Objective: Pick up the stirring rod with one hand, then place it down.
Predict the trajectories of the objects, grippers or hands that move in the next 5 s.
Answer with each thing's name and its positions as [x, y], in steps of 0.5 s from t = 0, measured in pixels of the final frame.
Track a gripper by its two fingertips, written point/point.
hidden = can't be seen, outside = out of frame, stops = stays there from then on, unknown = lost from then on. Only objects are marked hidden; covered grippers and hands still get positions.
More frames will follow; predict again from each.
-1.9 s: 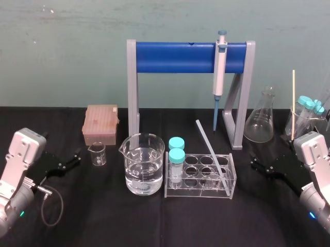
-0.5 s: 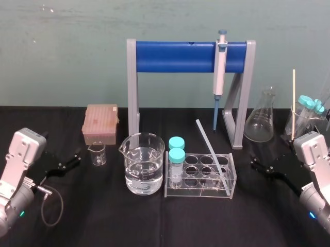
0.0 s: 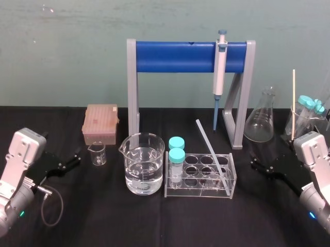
robot's right gripper: [250, 154]/[279, 140] [250, 154]/[279, 140] [251, 154]/[279, 140] [239, 143]/[267, 126] [210, 143]/[234, 121] [195, 144]/[215, 125] [191, 144]/[209, 129] [189, 144]/[207, 130] [190, 144]/[207, 130] [193, 141]/[203, 133] [199, 138]/[201, 137]

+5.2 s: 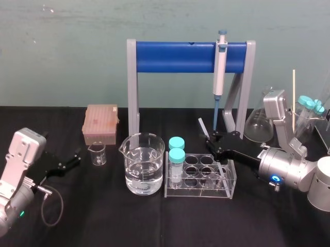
translucent white stirring rod: [215, 156] [217, 148] [221, 98] [230, 112] stops
robot's right gripper: [199, 138]/[201, 137] [203, 125]/[204, 123] [213, 70]/[215, 68] [221, 93]/[223, 92] stops

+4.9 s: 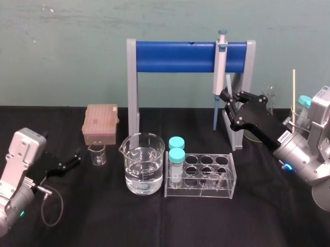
translucent white stirring rod: [232, 113] [232, 113] [232, 113] [232, 113] [232, 113] [230, 114] [225, 117] [220, 121] [218, 129] [217, 134] [216, 140]
robot's right gripper: [221, 93]/[223, 92] [221, 93]/[223, 92] [221, 93]/[223, 92] [221, 93]/[223, 92] [221, 93]/[223, 92] [221, 93]/[224, 92] [220, 92]/[222, 90] [208, 104]/[209, 102] [205, 112]/[207, 109] [204, 116]/[206, 114] [202, 121]/[204, 119]

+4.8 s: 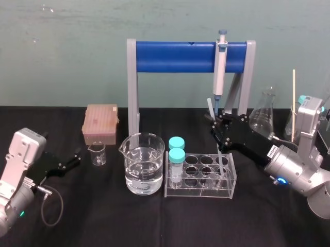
translucent white stirring rod: [217, 137] [215, 144] [214, 152] [213, 155] [213, 158] stops
robot's right gripper: [203, 118]/[205, 116] [201, 126]/[203, 124] [198, 136]/[200, 135] [197, 138]/[199, 136] [196, 138]/[199, 134] [191, 141]/[202, 129] [188, 145]/[205, 126] [216, 100]/[241, 84] [234, 135]/[258, 126] [234, 141]/[258, 132] [234, 141]/[258, 133]

